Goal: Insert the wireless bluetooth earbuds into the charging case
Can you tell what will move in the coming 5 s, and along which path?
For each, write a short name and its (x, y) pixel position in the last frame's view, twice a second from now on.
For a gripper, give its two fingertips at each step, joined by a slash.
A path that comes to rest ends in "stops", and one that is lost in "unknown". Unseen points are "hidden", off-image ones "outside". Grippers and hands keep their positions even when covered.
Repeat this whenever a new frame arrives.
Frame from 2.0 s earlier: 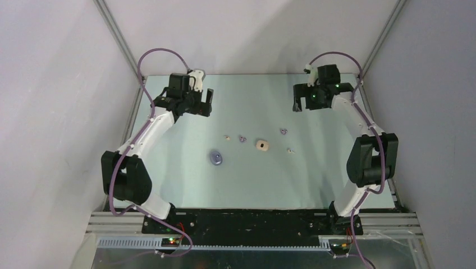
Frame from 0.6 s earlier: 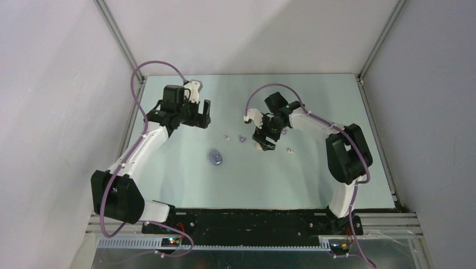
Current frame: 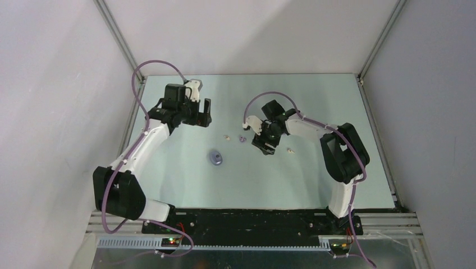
beige charging case: hidden (262, 145) (262, 145) (256, 125) (250, 105) (245, 90) (243, 89) (238, 92) (233, 92) stops
robot's left gripper: (192, 116)/(210, 120) (192, 114)/(211, 118) (195, 111)/(212, 115) (208, 99)/(223, 103) (231, 88)/(239, 92) (239, 90)/(243, 93) (244, 91)/(245, 91) (238, 93)/(239, 94) (233, 92)/(234, 95) stops
robot's right gripper: (265, 154)/(268, 141) (263, 151)/(266, 141) (263, 150)/(265, 143) (261, 130)/(264, 122) (250, 101)/(255, 92) (245, 98)/(249, 89) (242, 98)/(248, 86) (257, 87)/(262, 75) (240, 104)/(241, 91) (236, 102)/(237, 91) (235, 97)/(235, 92)

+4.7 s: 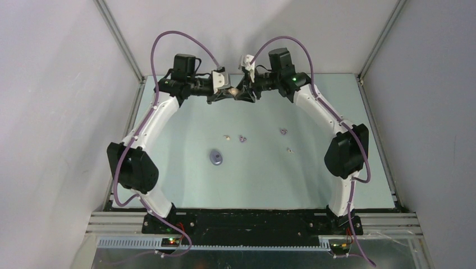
beige charging case: (233, 91) (234, 92) (236, 92) (235, 91) (236, 90) (239, 87) (239, 83) (237, 78) stops
robot's left gripper: (235, 92)/(235, 95) (233, 89)/(234, 100) (235, 87)/(237, 96) (236, 92)/(237, 97) (236, 93)/(237, 97) (239, 90)/(239, 94) (241, 88)/(242, 91) (239, 81)/(240, 84) stops
robot's right gripper: (234, 98)/(235, 90) (237, 100)/(237, 95) (238, 97)/(239, 93) (238, 96)/(239, 91) (238, 96)/(239, 92) (241, 88)/(244, 80) (248, 74)/(253, 67) (241, 84)/(246, 73) (240, 81)/(245, 71) (241, 73)/(247, 65) (252, 71)/(257, 63)

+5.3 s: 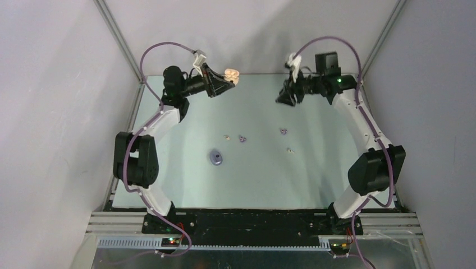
beige charging case: (231, 76) (226, 79) (225, 81) (225, 84) (224, 85) (224, 86) (224, 87) (224, 87) (224, 86) (225, 84) (228, 75)
beige earbud: (290, 151) (290, 151) (290, 151) (290, 151) (290, 151) (290, 151) (290, 151) (290, 151) (289, 149) (282, 136) (262, 98)
robot's left gripper: (233, 81)/(234, 84) (227, 85)/(229, 87) (226, 87)/(228, 88) (225, 90)/(227, 91) (225, 90)/(227, 92) (225, 92)/(227, 93) (225, 92)/(227, 94) (225, 92)/(227, 94) (225, 92)/(227, 94) (225, 91)/(227, 93) (230, 79)/(231, 81)
robot's right gripper: (275, 101)/(279, 94) (284, 134)/(285, 131) (288, 145)/(288, 141) (286, 151)/(287, 146) (288, 151)/(290, 146) (287, 151)/(288, 148) (288, 152)/(289, 149) (289, 152)/(290, 150) (289, 153)/(289, 151) (286, 145)/(286, 144) (261, 95)/(261, 94)

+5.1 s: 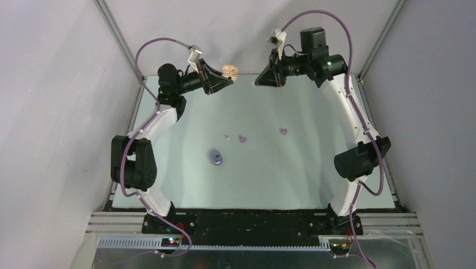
beige earbud: (254, 84) (243, 67) (235, 64) (230, 63) (230, 63) (230, 63) (230, 64) (230, 65) (230, 65) hidden hidden
robot's right gripper: (256, 83)/(256, 82) (239, 57)/(239, 56) (232, 59)/(232, 58) (231, 63)/(231, 62) (231, 64)/(231, 63) (231, 65)/(232, 64) (231, 66)/(231, 65) (230, 69)/(231, 65) (231, 68)/(233, 61) (234, 64)/(239, 50) (230, 70)/(235, 58)

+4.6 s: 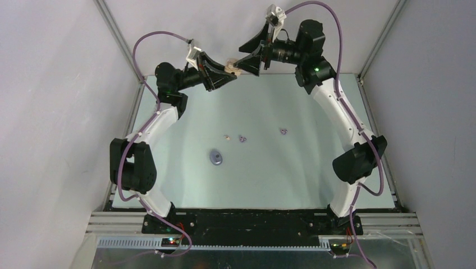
beige charging case: (233, 67) (232, 67) (232, 67) (230, 65) (217, 63) (202, 81) (184, 89) (169, 85) stops
beige earbud: hidden hidden hidden (230, 65) (217, 65) (202, 83) (185, 90) (170, 87) stops
robot's left gripper: (236, 72)/(237, 75) (236, 72)/(237, 75) (236, 72)/(237, 76) (235, 72)/(236, 75) (221, 65)/(223, 67) (203, 89)/(206, 91) (189, 95)/(192, 97) (173, 91)/(177, 91) stops
robot's right gripper: (233, 64)/(238, 50) (230, 69)/(234, 58) (231, 67)/(236, 58) (236, 64)/(240, 55) (252, 84)/(256, 77) (248, 123)/(250, 120) (233, 138)/(238, 133) (225, 136)/(230, 133) (223, 137)/(230, 133) (223, 139)/(228, 136) (226, 139)/(229, 138)

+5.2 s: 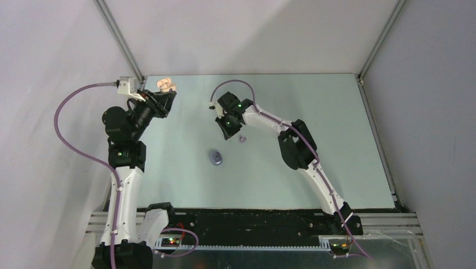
beige charging case: (166, 85) (167, 85) (168, 85) (169, 86) (169, 86) (169, 86) (167, 86) (167, 86) (169, 87) (182, 93) (194, 99)
beige earbud: (167, 86) (168, 86) (169, 87) (169, 87) (170, 88) (169, 88) (168, 88) (168, 88) (170, 88) (182, 94) (195, 101)
robot's left gripper: (170, 91)/(174, 91) (171, 90)/(174, 91) (171, 91)/(175, 91) (172, 92)/(176, 92) (173, 92)/(177, 92) (172, 91)/(176, 92) (171, 92)/(175, 92) (171, 92)/(175, 92) (171, 92)/(175, 92) (171, 92)/(175, 92) (181, 100)/(185, 101)
robot's right gripper: (227, 139)/(228, 138) (253, 156)/(253, 154) (272, 166)/(271, 165) (262, 164)/(261, 163) (262, 160)/(257, 153) (267, 160)/(271, 155) (262, 162)/(265, 157) (262, 163)/(264, 157) (261, 164)/(262, 158) (261, 163)/(261, 161) (264, 142)/(264, 139)

